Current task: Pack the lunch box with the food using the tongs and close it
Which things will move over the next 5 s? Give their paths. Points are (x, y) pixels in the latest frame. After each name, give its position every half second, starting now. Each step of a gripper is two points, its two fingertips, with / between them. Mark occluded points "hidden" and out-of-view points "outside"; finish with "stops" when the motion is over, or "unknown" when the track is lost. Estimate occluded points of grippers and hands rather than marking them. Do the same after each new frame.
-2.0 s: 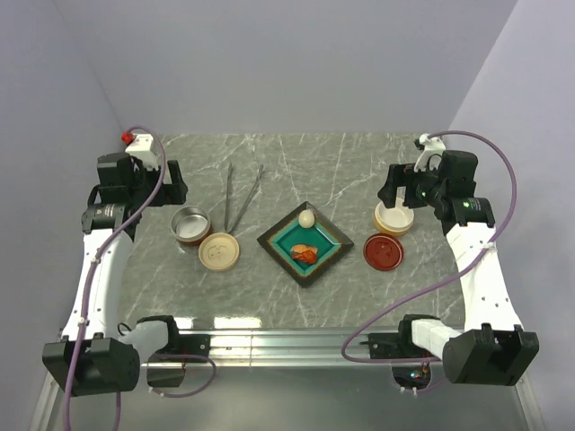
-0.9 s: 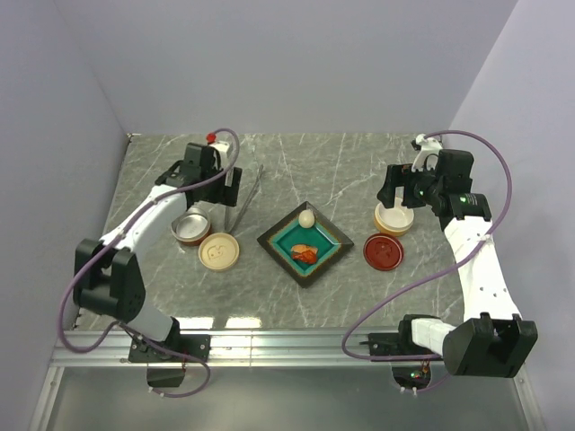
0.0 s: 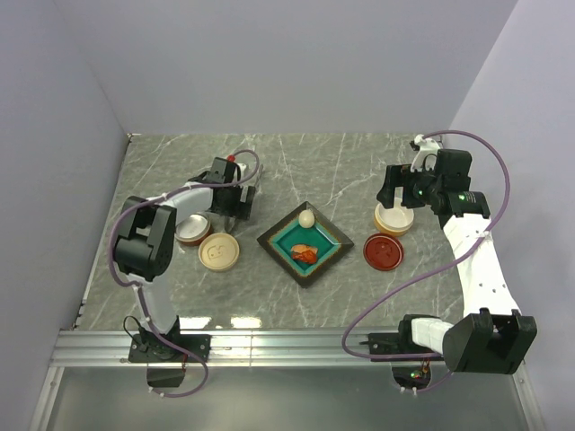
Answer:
metal tongs: (239, 198) (239, 198) (239, 198) (239, 197) (238, 190) (242, 180) (252, 180) (262, 194) (268, 209) (268, 216) (268, 222)
robot's left gripper: (222, 212)/(248, 218) (226, 201)/(250, 206) (228, 199)/(250, 204) (230, 200)/(249, 204) (231, 200)/(241, 204) (238, 182)/(249, 187) (250, 180)/(259, 185) (261, 197)/(267, 203) (271, 212)/(276, 218) (275, 218)/(280, 225) (274, 222)/(278, 229)
robot's right gripper: (379, 196)/(407, 193) (380, 196)/(409, 193) (380, 196)/(409, 192) (380, 196)/(409, 192) (380, 196)/(409, 192) (378, 195)/(407, 191) (361, 201)/(387, 183) (319, 230)/(328, 192) (288, 236)/(286, 203) (280, 220)/(278, 204) (280, 220)/(279, 211)

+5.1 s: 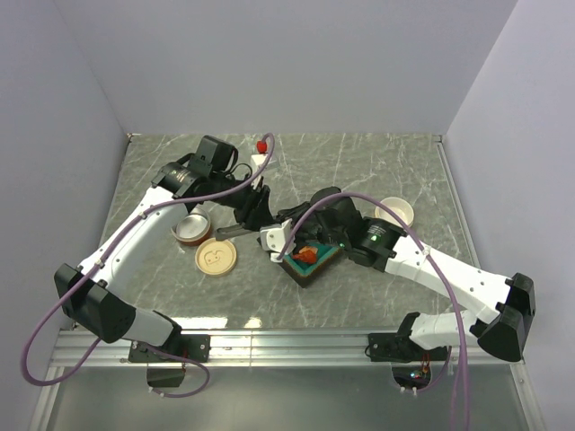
metal tongs: (268, 223) (269, 223) (271, 224) (271, 222) (266, 215) (255, 217) (260, 224) (271, 230) (278, 230) (283, 230) (283, 230)
robot's left gripper: (274, 222)/(278, 230) (273, 226)/(277, 235) (272, 227)/(277, 237) (274, 230)/(277, 235) (265, 222)/(269, 227) (242, 222)/(251, 236) (241, 225)/(253, 240) (256, 230)/(270, 240) (264, 233)/(277, 243) (272, 234)/(283, 243) (274, 235)/(283, 242)
robot's right gripper: (280, 220)/(279, 212) (282, 220)/(281, 212) (285, 221)/(284, 213) (286, 224)/(284, 210) (299, 233)/(303, 199) (341, 228)/(361, 201) (360, 213)/(386, 207) (372, 202)/(396, 204) (371, 201)/(395, 203) stops

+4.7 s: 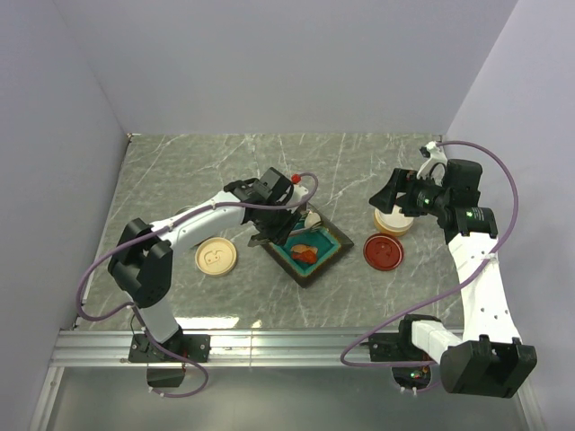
metal tongs: (286, 231) (281, 229) (242, 218) (188, 229) (166, 242) (170, 233) (178, 217) (212, 228) (259, 253) (269, 252) (274, 253)
cream-colored egg: (313, 220) (311, 217) (276, 197) (218, 203) (189, 215) (186, 221) (187, 224) hidden hidden hidden (190, 220)
robot's left gripper: (274, 234)/(285, 244) (273, 233)/(281, 241) (237, 221)/(246, 229) (170, 237)/(181, 245) (153, 250)/(165, 255) (153, 248)/(167, 254) (158, 226)/(173, 235) (225, 234)/(231, 249) (253, 248)/(253, 263) (259, 245)/(258, 259) (261, 247)/(260, 257)
robot's right gripper: (371, 199)/(395, 201) (370, 198)/(394, 199) (370, 199)/(393, 199) (369, 198)/(392, 197) (368, 197)/(391, 195) (368, 197)/(391, 195) (367, 197)/(391, 195) (364, 209)/(386, 209) (368, 199)/(391, 197) stops

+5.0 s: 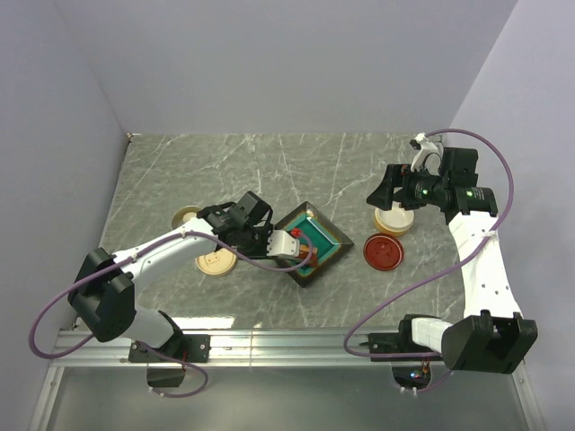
metal tongs: (274, 253) (274, 248) (274, 247) (277, 249) (280, 249) (284, 241) (304, 215) (340, 192) (355, 206) (363, 211) (363, 214)
red-orange food chunk: (308, 260) (309, 259) (310, 259) (311, 259) (312, 259) (318, 248) (344, 218) (383, 191) (396, 203) (402, 209) (398, 214)
robot's left gripper: (261, 247)/(260, 257) (265, 241)/(264, 249) (264, 238)/(263, 251) (263, 242)/(262, 257) (264, 243)/(263, 253) (265, 241)/(264, 251) (290, 212)/(291, 222) (331, 196)/(334, 204) (347, 210)/(350, 217) (354, 215)/(358, 222) (352, 219)/(355, 226)
robot's right gripper: (368, 199)/(392, 197) (368, 199)/(392, 197) (369, 199)/(392, 197) (369, 199)/(392, 197) (369, 199)/(392, 197) (369, 199)/(393, 197) (377, 183)/(402, 182) (395, 168)/(418, 173) (401, 166)/(423, 172) stops

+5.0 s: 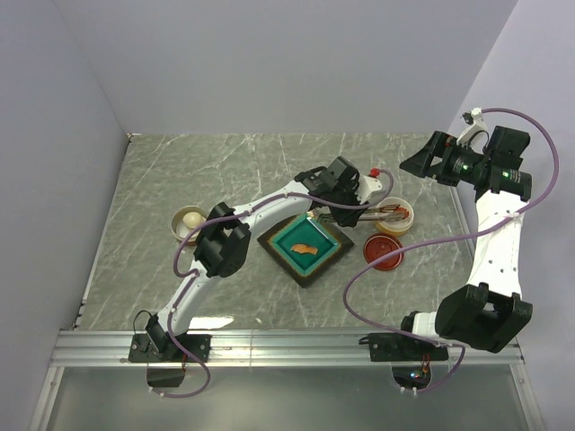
metal tongs: (363, 215) (363, 208) (350, 203) (284, 220) (266, 236) (267, 237) (269, 236) (269, 233) (293, 205) (331, 197) (352, 204)
thin orange food slice: (304, 249) (304, 249) (304, 249) (304, 249) (304, 249) (304, 249) (305, 247) (306, 242) (334, 206) (370, 194) (391, 199)
robot's left gripper: (352, 219)/(355, 226) (355, 218)/(360, 231) (344, 201)/(350, 216) (276, 219)/(280, 235) (253, 234)/(255, 250) (254, 232)/(255, 247) (256, 236)/(256, 245) (258, 232)/(258, 239) (279, 206)/(280, 213) (334, 198)/(336, 204) (346, 208)/(349, 214)
robot's right gripper: (402, 164)/(423, 171) (402, 164)/(423, 171) (402, 164)/(423, 170) (402, 163)/(422, 169) (402, 163)/(422, 169) (402, 163)/(422, 169) (402, 163)/(422, 169) (402, 163)/(422, 168) (402, 162)/(423, 167) (407, 161)/(428, 167) (414, 160)/(436, 167)

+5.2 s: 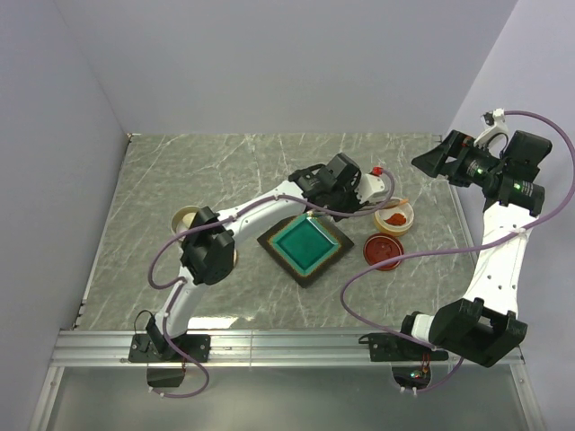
metal tongs: (357, 209) (358, 214) (360, 213) (361, 210) (360, 200) (314, 186) (283, 210) (284, 224) (286, 232) (289, 238) (285, 239)
robot's left gripper: (348, 211)/(350, 216) (347, 215)/(349, 221) (349, 216)/(352, 223) (352, 211)/(356, 223) (352, 202)/(357, 215) (294, 172)/(303, 182) (270, 213)/(275, 226) (275, 224)/(278, 236) (272, 232)/(275, 245) (275, 236)/(277, 252) (276, 227)/(279, 250)
robot's right gripper: (414, 160)/(436, 167) (414, 160)/(435, 168) (413, 161)/(435, 168) (413, 161)/(434, 168) (414, 156)/(434, 162) (406, 156)/(427, 160) (403, 157)/(425, 160) (402, 160)/(423, 163) (399, 162)/(421, 165) (398, 170)/(421, 171) (399, 182)/(424, 181)

